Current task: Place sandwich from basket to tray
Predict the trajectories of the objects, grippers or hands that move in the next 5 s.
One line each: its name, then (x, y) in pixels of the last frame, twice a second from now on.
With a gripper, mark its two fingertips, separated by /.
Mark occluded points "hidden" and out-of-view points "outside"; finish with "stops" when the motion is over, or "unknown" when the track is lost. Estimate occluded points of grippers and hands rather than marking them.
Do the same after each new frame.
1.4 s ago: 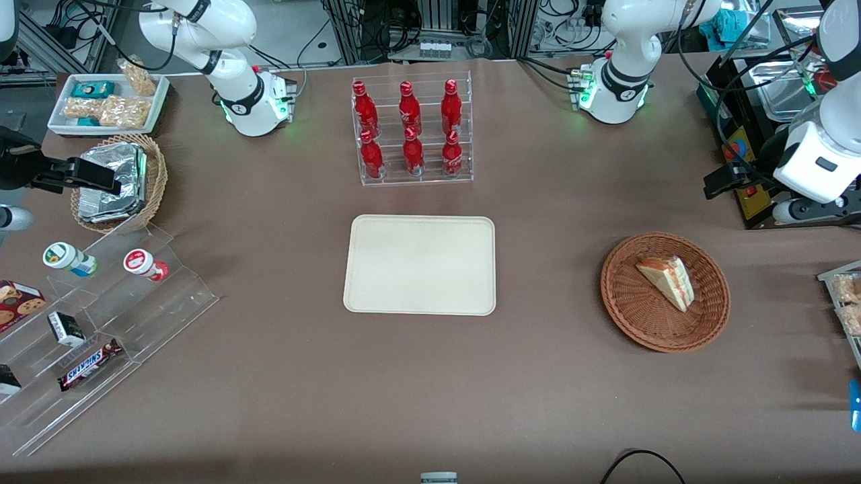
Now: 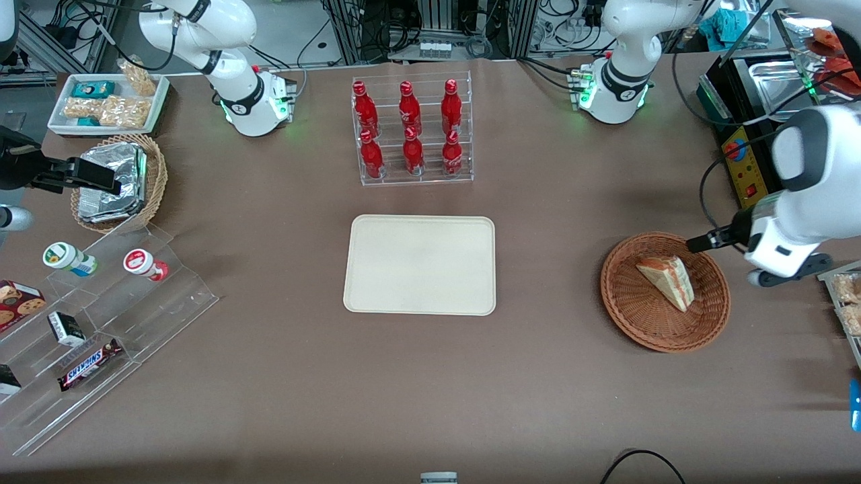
triangular sandwich: (669, 281) (669, 281) (669, 281) (669, 281) (669, 281) (669, 283) (662, 275) (609, 262) (538, 248) (487, 243) (449, 240)
gripper: (691, 246)/(730, 233) (674, 255)/(709, 240) (670, 264)/(702, 246) (664, 275)/(693, 256) (658, 278)/(685, 261) (663, 274)/(673, 267) (663, 267)/(671, 262) (604, 240)/(615, 237) (532, 222)/(543, 222) (471, 222)/(483, 222) (436, 224)/(448, 223)

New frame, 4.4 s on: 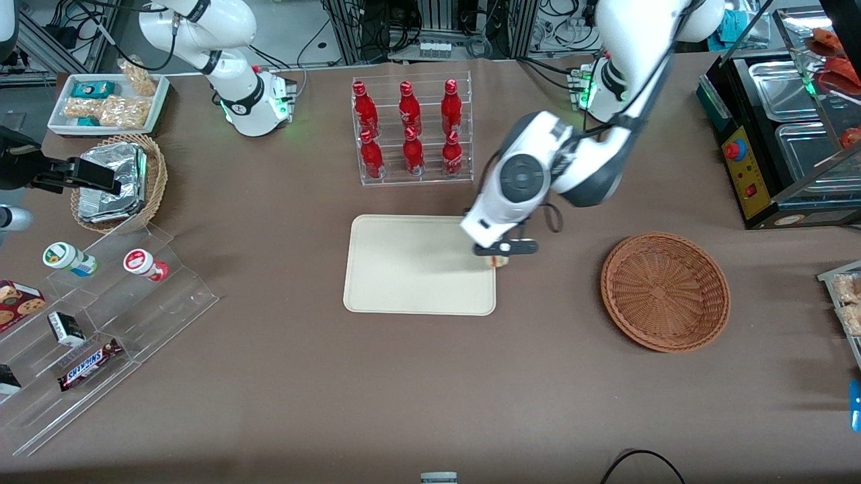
triangular sandwich: (495, 243) (450, 241) (440, 240) (430, 238) stops
gripper: (483, 222)/(495, 222) (440, 223)/(453, 222) (430, 224)/(442, 223) (409, 221)/(433, 218) (410, 229)/(444, 225) (489, 217)/(531, 206) (615, 183)/(663, 169) (681, 188)/(728, 171) (696, 198)/(741, 179) (698, 196)/(743, 178) (708, 183)/(755, 169)

